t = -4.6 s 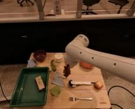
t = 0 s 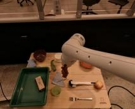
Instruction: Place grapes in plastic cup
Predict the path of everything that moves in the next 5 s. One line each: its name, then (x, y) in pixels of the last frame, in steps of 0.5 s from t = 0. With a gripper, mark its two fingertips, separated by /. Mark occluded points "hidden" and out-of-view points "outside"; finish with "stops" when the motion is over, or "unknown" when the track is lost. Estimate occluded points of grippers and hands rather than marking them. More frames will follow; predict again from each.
bunch of red grapes: (65, 71) (61, 76) (57, 82) (55, 85) (56, 87) (56, 87) (56, 88) (57, 91) stops
robot's right gripper: (66, 68)/(64, 67) (62, 72)/(60, 72) (57, 78)/(55, 78) (56, 82)/(54, 81) (56, 84)/(54, 84) (59, 85)/(51, 84) (63, 85)/(46, 84) (63, 84)/(46, 83) (64, 84)/(46, 83) (64, 83)/(47, 82) (64, 82)/(47, 81)

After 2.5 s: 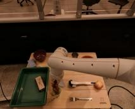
bunch of red grapes: (56, 87) (56, 88) (57, 91) stops
robot's right gripper: (59, 85)/(51, 84) (63, 85)/(46, 84) (63, 84)/(46, 83) (64, 84)/(46, 83) (64, 83)/(47, 82) stops

